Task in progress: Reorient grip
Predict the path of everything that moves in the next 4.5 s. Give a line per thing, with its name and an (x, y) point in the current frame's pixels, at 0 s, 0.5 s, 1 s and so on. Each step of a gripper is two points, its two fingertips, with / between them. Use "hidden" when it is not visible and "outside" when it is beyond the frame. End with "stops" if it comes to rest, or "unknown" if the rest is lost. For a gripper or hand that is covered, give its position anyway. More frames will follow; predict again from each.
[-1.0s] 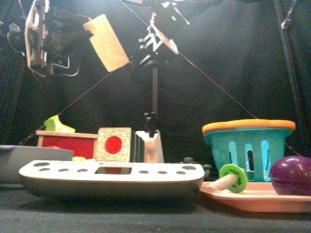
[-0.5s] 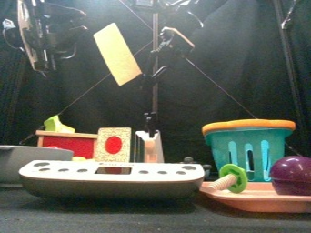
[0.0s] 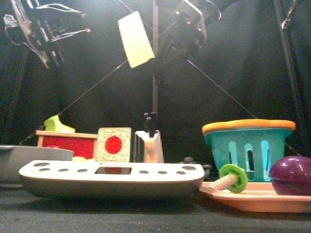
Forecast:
toy cleaver with black handle: (140, 47) (136, 48) (133, 49) (129, 51) (126, 51) (125, 52) (125, 55) (125, 59) (130, 65) (135, 73)
robot's left gripper: (87, 38)/(76, 10) (90, 48)/(79, 28) (95, 41)/(84, 20) (95, 39)/(82, 17) (100, 50)/(88, 29) (99, 43)/(92, 31) (85, 51)/(83, 48) (82, 52)/(79, 49) (92, 58)/(90, 56) (95, 63)/(93, 60)
robot's right gripper: (155, 64)/(158, 67) (161, 59)/(164, 66) (165, 51)/(168, 61) (156, 51)/(159, 62) (151, 49)/(153, 60) (151, 51)/(154, 63) (155, 57)/(158, 67) (160, 54)/(160, 62) (168, 59)/(166, 66) (172, 69)/(170, 75)

